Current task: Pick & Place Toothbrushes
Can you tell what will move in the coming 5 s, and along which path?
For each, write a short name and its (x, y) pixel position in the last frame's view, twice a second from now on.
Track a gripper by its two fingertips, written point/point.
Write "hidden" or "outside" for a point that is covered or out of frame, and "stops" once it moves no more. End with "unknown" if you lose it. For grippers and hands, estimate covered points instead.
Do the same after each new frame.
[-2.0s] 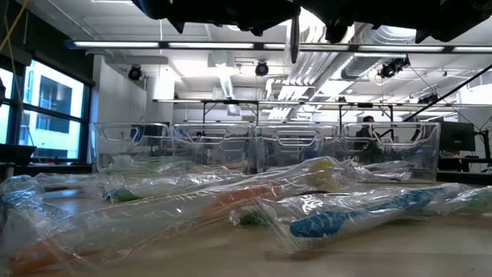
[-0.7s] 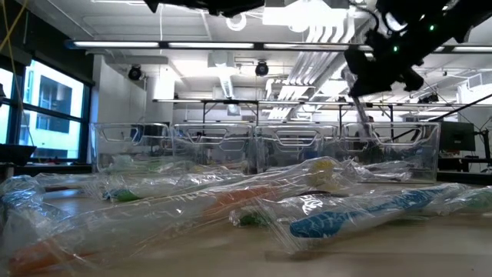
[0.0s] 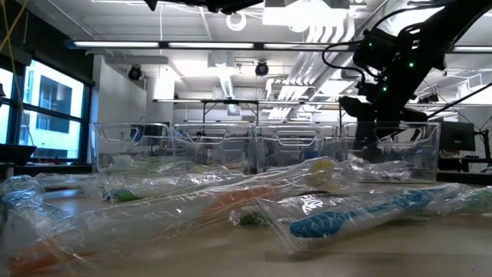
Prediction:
wrapped purple and white toothbrush: (86, 182) (86, 182) (86, 182) (86, 182) (87, 183) (87, 183) (90, 184) (99, 186) (115, 181) (136, 171) (180, 118)
robot's left gripper: outside (247, 12)/(243, 8) (213, 57)/(208, 51) (176, 77)/(173, 69) (119, 112)/(117, 107) (99, 164)/(94, 164) (98, 187)/(91, 188) (105, 188)/(99, 189) (106, 188)/(105, 189) (103, 177)/(103, 177) (143, 137)/(142, 137)
robot's right gripper: (357, 141)/(366, 142) (331, 101)/(340, 109) outside/(324, 13) (320, 5)/(317, 16) (310, 24)/(309, 34) stops

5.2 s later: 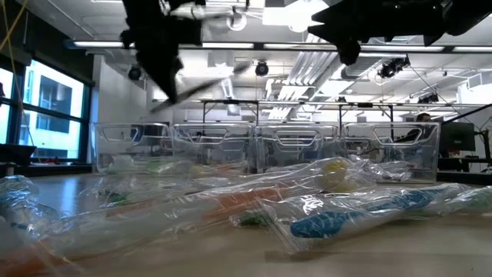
wrapped purple and white toothbrush: (201, 88) (239, 17) (265, 19) (279, 22) (281, 22) (292, 27) (292, 28) (295, 28) (309, 32) (357, 77) (367, 123)
robot's left gripper: (172, 105)/(172, 105) (237, 25)/(237, 25) (267, 26)/(267, 26) (280, 35)/(280, 34) (281, 30)/(281, 30) (293, 33)/(293, 33) (293, 34)/(293, 33) (292, 37)/(292, 33) (270, 17)/(268, 13) (260, 12)/(257, 8) (259, 12)/(257, 8)
robot's right gripper: (310, 20)/(308, 29) outside/(309, 2) outside/(290, 7) (287, 0)/(286, 8) outside outside/(287, 0) (287, 1)/(287, 2) (287, 2)/(286, 3) (300, 12)/(300, 13) (349, 72)/(350, 73) (359, 119)/(360, 119)

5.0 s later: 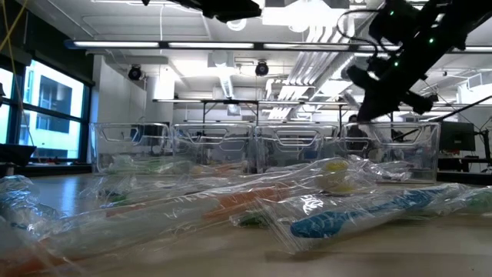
wrapped purple and white toothbrush: (367, 123) (378, 149) (380, 166) (380, 171) stops
robot's left gripper: (259, 12)/(257, 8) (258, 16)/(255, 13) (258, 18)/(256, 15) (258, 18)/(256, 16) (239, 50)/(233, 49) (228, 65)/(223, 64) (228, 61)/(220, 61) (163, 69)/(137, 68) (140, 42)/(105, 41) (99, 40)/(57, 37) (114, 56)/(79, 57)
robot's right gripper: (359, 119)/(360, 119) (366, 144)/(367, 145) (362, 144)/(369, 145) (351, 126)/(359, 128) (329, 64)/(331, 71) (321, 26)/(320, 34) (311, 28)/(311, 37) (310, 19)/(310, 30) stops

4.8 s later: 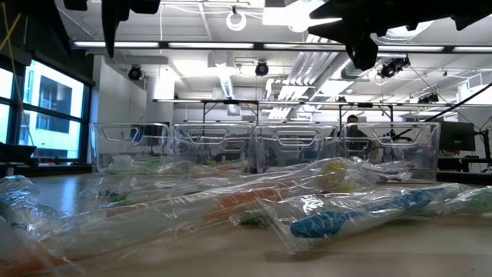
robot's left gripper: (111, 54)/(75, 55) (117, 56)/(83, 59) (108, 64)/(74, 68) (106, 69)/(68, 69) (98, 100)/(57, 101) (77, 99)/(32, 96) (62, 107)/(18, 104) (41, 137)/outside (34, 173)/outside (17, 207)/outside outside
robot's right gripper: (309, 19)/(309, 30) (309, 19)/(309, 30) (309, 20)/(309, 31) (310, 23)/(309, 34) (310, 24)/(309, 35) (310, 26)/(310, 37) (311, 29)/(310, 40) (311, 29)/(311, 40) stops

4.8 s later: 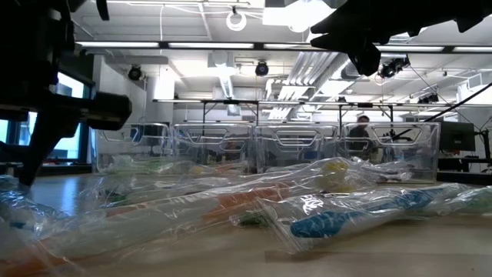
wrapped blue toothbrush: (17, 207) hidden hidden (188, 28) (245, 3) (275, 5) (287, 9) (304, 15) (305, 14) (306, 14) (310, 23)
robot's left gripper: (2, 209)/outside outside (71, 126)/(71, 126) (183, 45)/(183, 45) outside outside (287, 6)/(287, 6) (298, 19)/(298, 19) (298, 17)/(298, 17) (298, 17)/(298, 17) (293, 8)/(293, 9)
robot's right gripper: (311, 33)/(311, 43) (311, 33)/(311, 43) (312, 34)/(312, 44) outside outside outside/(309, 10) outside outside outside outside outside

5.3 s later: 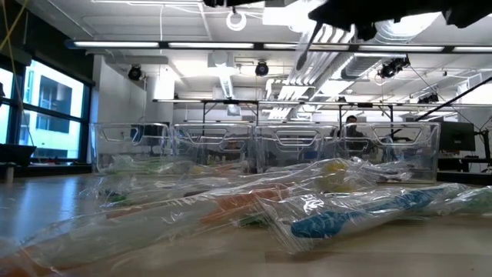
wrapped blue toothbrush: (314, 32) (292, 48) (290, 104) (298, 117) (298, 135) (297, 153) (297, 163) stops
robot's left gripper: outside outside outside outside outside outside outside outside (233, 13)/(226, 13) (232, 3)/(226, 7) (219, 34)/(209, 41)
robot's right gripper: (309, 15)/(309, 16) (283, 47)/(283, 48) (281, 103)/(282, 103) (292, 120)/(292, 121) (290, 120)/(297, 124) (287, 86)/(294, 92) (289, 52)/(294, 62) (265, 8)/(268, 22) (283, 49)/(288, 59) (323, 32)/(328, 43) (346, 5)/(352, 18)

